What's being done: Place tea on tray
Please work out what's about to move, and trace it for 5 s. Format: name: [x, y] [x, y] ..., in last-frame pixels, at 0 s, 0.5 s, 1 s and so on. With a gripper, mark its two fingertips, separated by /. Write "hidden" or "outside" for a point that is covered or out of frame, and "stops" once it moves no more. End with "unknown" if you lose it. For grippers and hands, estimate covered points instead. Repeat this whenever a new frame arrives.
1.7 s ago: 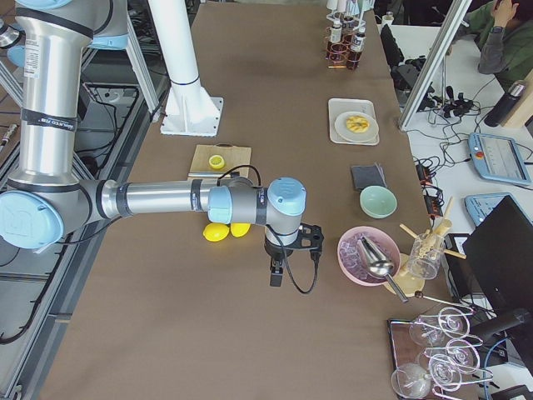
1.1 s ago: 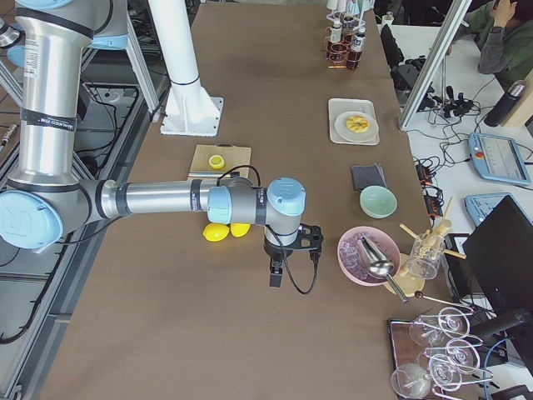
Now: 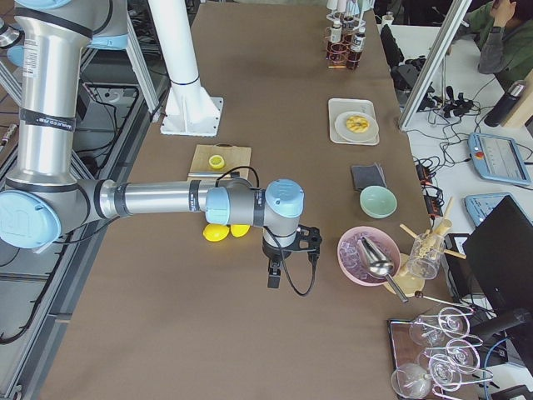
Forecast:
robot's left gripper: outside outside outside outside [315, 1]/[313, 7] [318, 4]/[317, 10] [324, 11]/[324, 17] [333, 13]/[333, 21] [336, 19]/[336, 29] stops

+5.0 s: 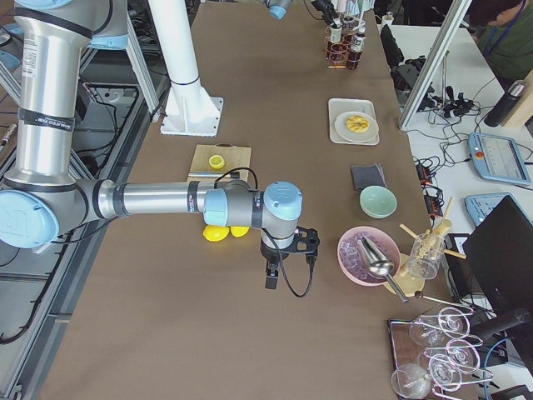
tea bottle with white cap: [335, 38] [335, 38] [335, 38] [335, 38] [335, 38] [335, 31] [335, 24] [335, 21] [326, 38] [318, 55] [308, 70]
robot's left gripper: [337, 19]/[336, 29] [338, 19]/[337, 28] [338, 20]/[337, 27] [338, 20]/[337, 27] [338, 21]/[337, 26] [339, 22]/[338, 25] [341, 10]/[341, 13] outside outside [325, 28]/[322, 31] [312, 57]/[309, 61]

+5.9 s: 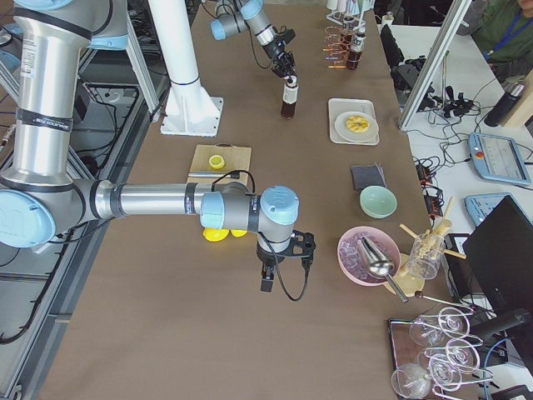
robot's left gripper: [294, 81]/[290, 85] [292, 82]/[289, 86] [292, 83]/[288, 87] [291, 83]/[288, 87] [291, 82]/[288, 87] [293, 75]/[283, 86] [299, 65]/[290, 74] [316, 30]/[311, 36] outside/[307, 3] outside outside

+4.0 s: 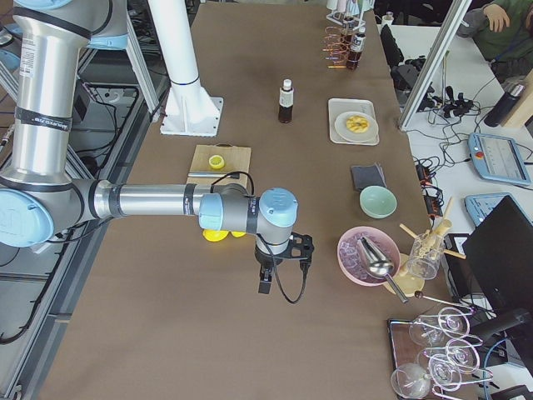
robot's left gripper: outside/[308, 4] outside outside stops
robot's right gripper: [268, 261]/[264, 289] [267, 261]/[263, 289] [268, 260]/[264, 288] [267, 261]/[263, 289] [265, 265]/[261, 293] [272, 256]/[270, 284] [304, 205]/[310, 230] [317, 119]/[328, 137] [301, 69]/[312, 82] [286, 64]/[295, 76] [288, 70]/[295, 83]

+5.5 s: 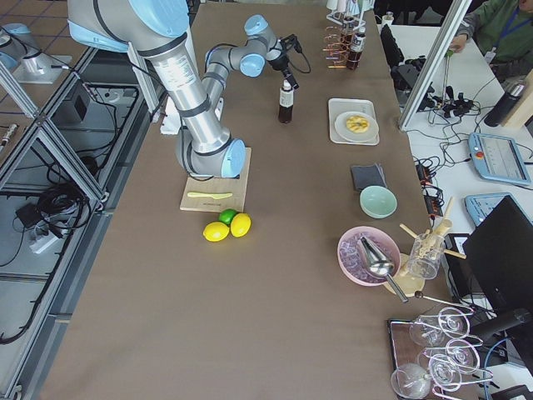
tea bottle with white cap: [286, 102] [286, 102] [287, 100] [289, 97] [291, 93] [306, 86] [326, 78] [337, 80] [343, 85] [350, 91] [352, 93]
robot's right gripper: [290, 77]/[297, 89] [287, 81]/[293, 92] [285, 80]/[291, 91] [286, 81]/[290, 89] [288, 77]/[291, 81] [306, 64]/[309, 69] [331, 55]/[333, 59] [349, 60]/[351, 64] [353, 70]/[355, 74] stops

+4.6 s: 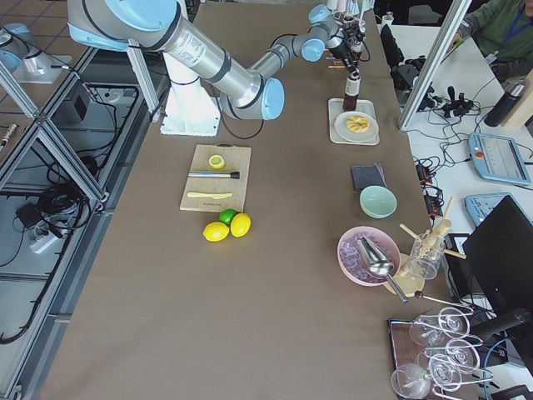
robot's right gripper: [354, 72]/[356, 76] [354, 70]/[356, 77] [353, 57]/[358, 69] [341, 56]/[345, 68] [333, 105]/[336, 118] [311, 158]/[316, 176] [286, 215]/[286, 239] [266, 259]/[266, 285] [268, 269]/[268, 296] stops

